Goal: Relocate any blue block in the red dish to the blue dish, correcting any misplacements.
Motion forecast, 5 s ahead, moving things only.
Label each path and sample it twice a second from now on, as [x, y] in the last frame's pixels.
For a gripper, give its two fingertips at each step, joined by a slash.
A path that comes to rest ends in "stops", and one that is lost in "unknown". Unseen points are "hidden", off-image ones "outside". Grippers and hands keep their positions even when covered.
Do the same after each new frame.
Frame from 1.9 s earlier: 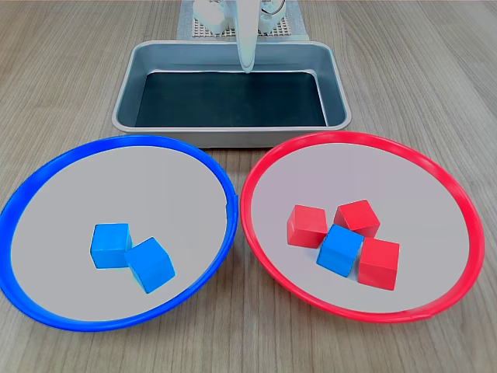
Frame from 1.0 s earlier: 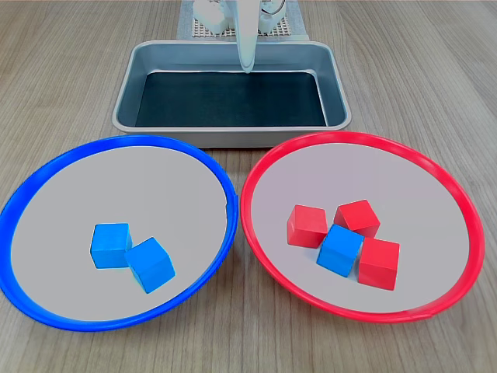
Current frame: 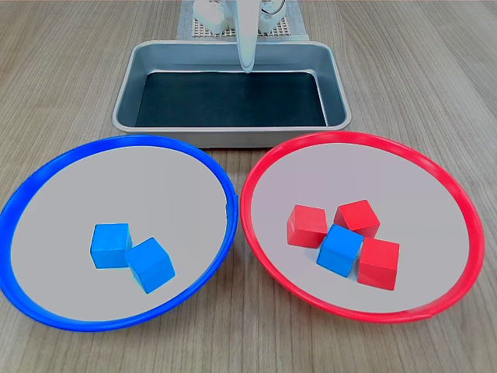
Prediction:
red block: [356, 221] [356, 221] [356, 221] [356, 221] [356, 221] [356, 221] [356, 221] [356, 221] [376, 222] [386, 222] [384, 222]
white robot gripper: [247, 68]/[248, 72] outside outside [292, 110]/[301, 105] [302, 153]/[308, 146] [324, 220]/[325, 203] [338, 243]/[338, 219] [322, 254]/[323, 220] [341, 265]/[339, 222] [346, 271]/[344, 224] [332, 263]/[334, 227]

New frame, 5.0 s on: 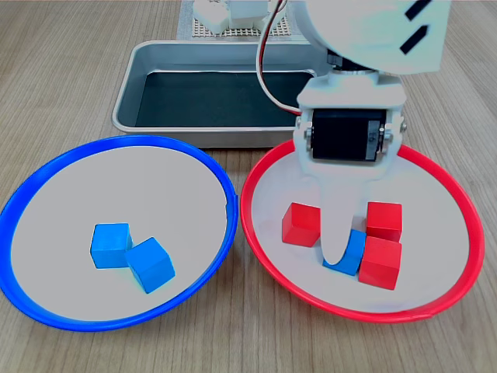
blue block: [344, 249] [349, 248] [338, 226] [338, 226] [338, 226] [337, 229] [338, 224] [356, 204] [350, 179] [271, 183] [192, 187]
red block: [380, 263] [384, 262] [374, 255] stops
white robot gripper: [332, 263]/[334, 227] [338, 259]/[341, 230] [378, 207]/[377, 200] [358, 196]/[358, 183] [335, 230]/[336, 200] [327, 246]/[330, 210] [334, 246]/[337, 214] [358, 229]/[357, 200] [354, 205]/[350, 176] [269, 208]/[274, 180] [184, 210]/[198, 183]

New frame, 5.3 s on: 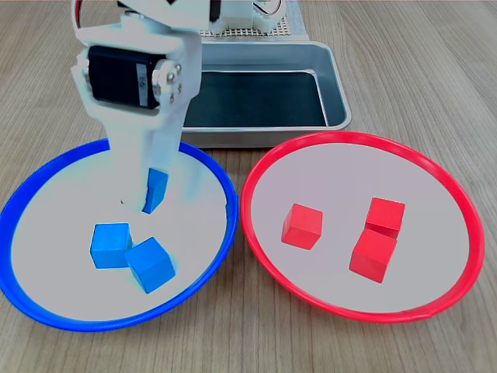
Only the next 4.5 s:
blue block: [144, 189] [154, 228] stops
white robot gripper: [134, 212]/[153, 185] [148, 235]/[170, 202] [190, 143]/[198, 137] [243, 64]/[244, 68] [251, 71]/[252, 75] [250, 68]/[251, 73] stops

